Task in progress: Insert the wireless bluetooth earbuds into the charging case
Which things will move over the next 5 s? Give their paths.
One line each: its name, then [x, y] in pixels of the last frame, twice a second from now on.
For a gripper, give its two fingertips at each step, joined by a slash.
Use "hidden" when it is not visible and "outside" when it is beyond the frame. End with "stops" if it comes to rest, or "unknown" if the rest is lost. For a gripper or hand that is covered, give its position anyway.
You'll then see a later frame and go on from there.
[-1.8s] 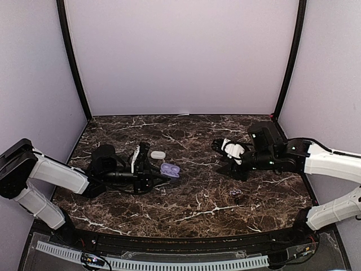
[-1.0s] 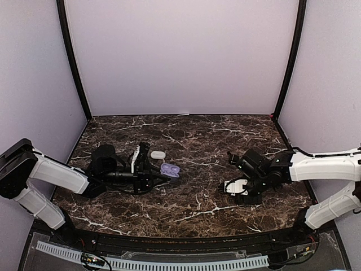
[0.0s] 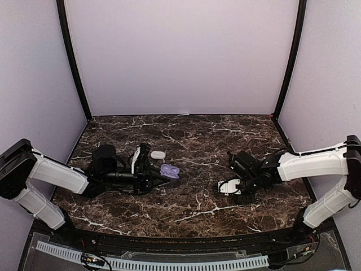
purple charging case: [170, 171] [170, 171] [169, 171] [169, 170] [169, 170] [167, 171] [165, 175] [149, 167] [127, 154] [119, 166] [121, 176]
shiny purple earbud: hidden hidden hidden hidden [207, 190] [197, 184] [176, 179] [152, 169] [132, 159] [137, 183] [138, 185]
robot's left gripper: [166, 175]/[166, 180] [165, 175]/[166, 180] [165, 174]/[166, 180] [165, 173]/[166, 178] [165, 173]/[166, 178] [163, 174]/[164, 179] [161, 180]/[162, 186] [148, 165]/[151, 171] [122, 158]/[127, 161] [117, 171]/[121, 171] [119, 181]/[124, 181]
robot's right gripper: [235, 197]/[235, 191] [234, 197]/[234, 193] [229, 195]/[229, 193] [214, 196]/[214, 194] [213, 196]/[213, 194] [195, 186]/[195, 184] [185, 184]/[185, 183] [186, 188]/[188, 184] [164, 188]/[170, 182] [150, 185]/[156, 184] [152, 189]/[157, 188]

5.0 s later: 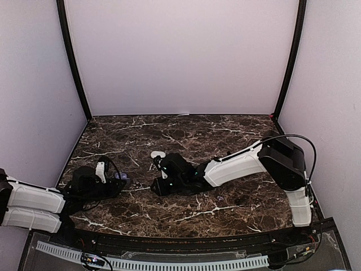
purple charging case: [121, 177] [128, 179] [140, 184] [150, 188] [149, 187] [143, 181] [137, 174] stops
shiny purple earbud: [138, 185] [139, 185] [151, 189] [161, 192] [161, 192] [161, 192] [161, 192] [161, 192] [161, 192] [161, 193] [160, 198]
robot's left gripper: [120, 181]/[124, 181] [127, 183]/[131, 184] [138, 186]/[142, 187] [149, 194]/[153, 195] [143, 190]/[148, 191] [140, 186]/[145, 187] [134, 178]/[138, 179] stops
robot's right gripper: [152, 189]/[157, 188] [154, 188]/[159, 187] [157, 186]/[161, 185] [170, 192]/[174, 192] [170, 193]/[174, 192] [163, 188]/[167, 187] [163, 187]/[167, 186] [163, 188]/[167, 186] [161, 190]/[165, 187] [162, 193]/[167, 191] [160, 197]/[164, 194]

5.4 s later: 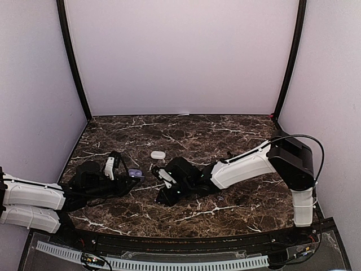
purple charging case: [135, 174] [136, 174] [142, 177] [152, 186] [155, 199] [155, 204] [155, 202] [155, 202] stops
shiny purple earbud: [157, 200] [157, 200] [163, 190] [175, 184] [174, 197] [164, 202] [156, 202] [150, 201] stops
robot's left gripper: [133, 179]/[138, 180] [134, 179]/[138, 180] [138, 181]/[142, 184] [149, 189]/[150, 195] [151, 202]/[150, 210] [151, 204]/[150, 212] [152, 203]/[150, 211] stops
robot's right gripper: [158, 200]/[161, 198] [157, 201]/[158, 201] [165, 191]/[165, 191] [178, 183]/[178, 183] [178, 199]/[178, 199] [168, 206]/[168, 205] [158, 204]/[158, 203] [154, 202]/[154, 201] [151, 203]/[151, 203] [152, 205]/[152, 201] [161, 205]/[162, 198]

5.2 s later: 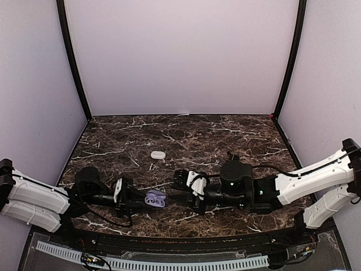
purple charging case: [156, 198] [158, 194] [160, 191] stops
shiny purple earbud: [149, 200] [153, 196] [155, 193] stops
shiny purple earbud: hidden hidden [221, 198] [221, 198] [219, 199] [218, 200] [217, 200] [216, 200] [216, 200] [212, 197] [208, 193]
robot's left gripper: [152, 199]/[151, 207] [155, 190]/[155, 199] [156, 192]/[156, 200] stops
robot's right gripper: [169, 197]/[171, 188] [209, 178]/[217, 173] [229, 195]/[236, 193] [223, 197]/[230, 195] [219, 198]/[225, 196] [217, 194]/[223, 192] [220, 194]/[226, 192] [218, 197]/[224, 196] [214, 196]/[219, 195] [213, 195]/[215, 195] [205, 189]/[207, 188]

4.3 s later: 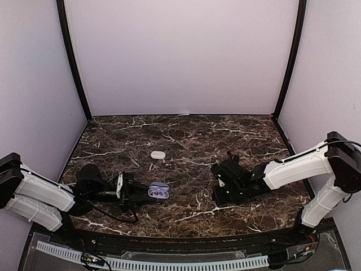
purple charging case: [159, 190] [159, 191] [163, 192] [168, 193] [169, 194] [169, 194] [169, 193] [169, 193] [154, 174] [149, 168] [145, 165]
shiny purple earbud: [153, 193] [153, 193] [157, 194] [162, 195] [164, 195] [164, 195] [164, 195] [164, 194] [151, 176] [146, 171] [141, 168]
shiny purple earbud: [214, 199] [209, 194] hidden hidden hidden hidden hidden hidden [190, 212] hidden [190, 212]
robot's left gripper: [155, 191]/[155, 200] [155, 191]/[155, 200] [159, 194]/[158, 202] [165, 195]/[164, 202] [165, 196]/[164, 203] [165, 196]/[164, 203] [165, 197]/[165, 204] [165, 195]/[165, 202] [149, 176]/[152, 182] [145, 173]/[148, 178] [140, 169]/[143, 174]
robot's right gripper: [213, 196]/[216, 195] [211, 191]/[213, 190] [196, 187]/[198, 185] [184, 186]/[185, 183] [179, 191]/[180, 189] [176, 199]/[177, 198] [176, 198]/[177, 196] [181, 197]/[182, 195] [195, 208]/[195, 206] [183, 208]/[183, 204] [180, 201]/[181, 194]

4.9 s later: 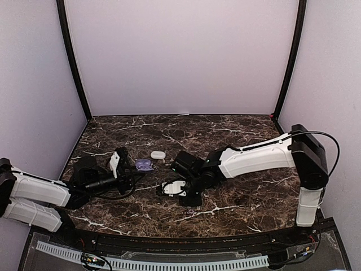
purple charging case: [144, 165] [145, 166] [146, 168] [147, 169] [147, 170] [147, 170] [148, 170] [148, 171] [148, 171] [151, 176] [157, 185]
shiny purple earbud: [141, 168] [142, 169] [142, 171] [143, 172] [144, 173] [144, 173] [144, 173] [144, 173] [145, 174] [147, 179] [152, 187]
shiny purple earbud: [190, 212] [190, 212] [190, 212] [190, 212] [190, 212] [190, 212] [190, 212] [190, 212] [190, 210] [189, 203] [187, 197]
robot's left gripper: [140, 169]/[144, 174] [140, 169]/[144, 174] [142, 172]/[145, 177] [143, 173]/[146, 178] [143, 174]/[146, 179] [143, 174]/[146, 179] [143, 174]/[146, 179] [143, 174]/[146, 179] [143, 174]/[146, 179] [145, 176]/[147, 182] [154, 188]/[155, 194]
robot's right gripper: [181, 204]/[181, 198] [195, 200]/[197, 193] [201, 209]/[203, 200] [195, 217]/[197, 209] [193, 220]/[197, 214] [194, 219]/[198, 213] [192, 217]/[196, 211] [189, 215]/[192, 211] [191, 213]/[191, 213] [193, 206]/[193, 205] [190, 196]/[190, 196]

